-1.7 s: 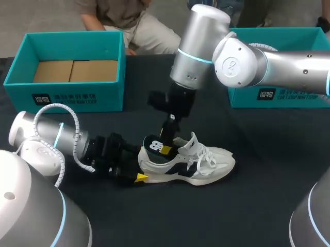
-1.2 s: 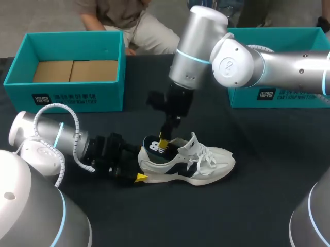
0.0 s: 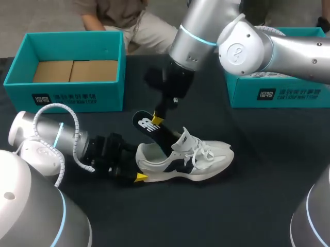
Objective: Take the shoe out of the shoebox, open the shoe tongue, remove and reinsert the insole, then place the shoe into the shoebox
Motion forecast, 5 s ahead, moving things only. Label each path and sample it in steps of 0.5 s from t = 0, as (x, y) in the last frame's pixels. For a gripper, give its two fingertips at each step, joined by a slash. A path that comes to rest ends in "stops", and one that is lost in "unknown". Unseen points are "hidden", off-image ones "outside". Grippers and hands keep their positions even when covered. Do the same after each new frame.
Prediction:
black insole with white logo: (168, 141) (163, 133) (156, 116) (149, 95) (144, 81) (143, 79) (141, 78) (140, 76) (140, 74) (139, 72) (139, 70)
robot's right gripper: (154, 124)/(154, 124) (148, 108)/(148, 108) (139, 96)/(139, 95) (128, 67)/(128, 66) (127, 65)/(127, 65) (127, 65)/(127, 65) (125, 58)/(125, 58) (132, 47)/(132, 47) (134, 43)/(135, 43) (134, 42)/(134, 41) (133, 41)/(134, 41)

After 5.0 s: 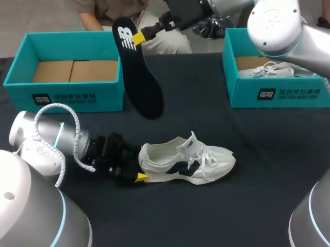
black insole with white logo: (139, 70) (145, 60) (151, 51) (155, 51) (159, 52) (160, 52) (160, 52) (160, 52) (160, 52) (160, 52) (161, 48)
robot's left gripper: (148, 158)/(147, 177) (148, 158)/(147, 177) (148, 158)/(147, 177) (148, 158)/(147, 177) (148, 158)/(147, 177) (149, 157)/(146, 177) (145, 157)/(143, 179) (133, 155)/(129, 179) (129, 147)/(120, 171) (131, 144)/(121, 166) (131, 144)/(122, 167)
robot's right gripper: (133, 41)/(134, 41) (136, 26)/(137, 26) (151, 14)/(151, 14) (159, 13)/(159, 14) (162, 13)/(162, 13) stops

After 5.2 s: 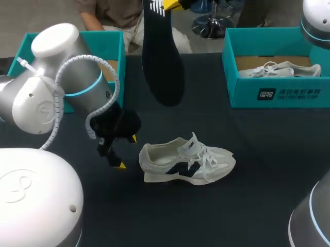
white sneaker: (186, 162) (186, 162) (186, 162) (186, 162) (186, 162) (185, 163) (185, 164) (178, 164) (174, 162) (168, 161) (160, 160)
black insole with white logo: (162, 45) (170, 44) (170, 45) (170, 44) (171, 43) (171, 42) (172, 41) (173, 35) (179, 28) (182, 25) (183, 23)
robot's left gripper: (132, 144)/(122, 167) (132, 144)/(122, 167) (137, 136)/(129, 160) (156, 131)/(150, 154) (167, 135)/(162, 155) (168, 149)/(167, 156) (168, 152)/(167, 154) (163, 147)/(162, 148) (162, 143)/(161, 144) (163, 141)/(162, 142) (160, 131)/(159, 132)
robot's right gripper: (165, 6)/(165, 6) (173, 2)/(173, 2) (173, 2)/(173, 2) (173, 2)/(173, 2) (172, 2)/(173, 2) (172, 2)/(173, 2) (172, 2)/(173, 2) outside outside outside outside

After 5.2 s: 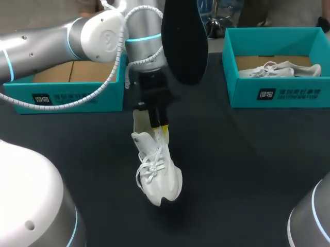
white sneaker: (157, 160) (160, 170) (165, 174) (169, 179) (172, 180) stops
robot's left gripper: (162, 135)/(160, 135) (171, 149)/(169, 149) (179, 158)/(177, 158) (180, 159)/(178, 159) (185, 157)/(177, 158) (197, 137)/(171, 145) (178, 105)/(156, 123) (160, 92)/(142, 117) (153, 88)/(144, 117) (150, 89)/(146, 119) (151, 79)/(149, 107)

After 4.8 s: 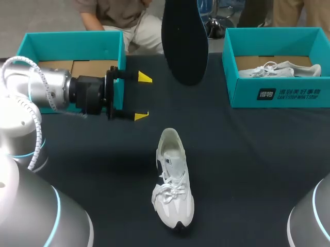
black insole with white logo: (184, 22) (184, 22) (184, 22) (185, 26) (190, 35) (199, 54) (193, 65) (188, 75) (181, 84) (167, 84) (167, 83)
robot's left gripper: (151, 83)/(148, 112) (154, 71)/(155, 98) (168, 57)/(168, 83) (168, 56)/(168, 82) (165, 55)/(166, 79) (158, 55)/(160, 78) (153, 55)/(156, 77) (155, 58)/(157, 79) (156, 60)/(158, 80) (159, 61)/(161, 81) (163, 64)/(165, 78)
robot's right gripper: outside outside outside outside outside (205, 13)/(205, 13) (201, 33)/(201, 34) (196, 38)/(196, 39) (188, 49)/(188, 49) (171, 49)/(172, 49) (162, 48)/(162, 48)

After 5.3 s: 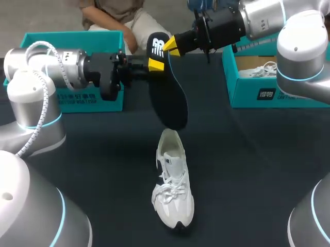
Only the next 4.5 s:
black insole with white logo: (167, 83) (164, 84) (162, 88) (162, 93) (165, 95) stops
robot's left gripper: (163, 68)/(164, 73) (163, 70)/(163, 71) (160, 73)/(160, 74) (162, 78)/(162, 79) (165, 80)/(165, 81) stops
robot's right gripper: (163, 50)/(163, 50) (167, 51)/(168, 53) (173, 34)/(182, 56) (180, 21)/(198, 42) (177, 19)/(201, 34) (176, 24)/(203, 36) (167, 32)/(201, 38) (173, 32)/(210, 32) stops

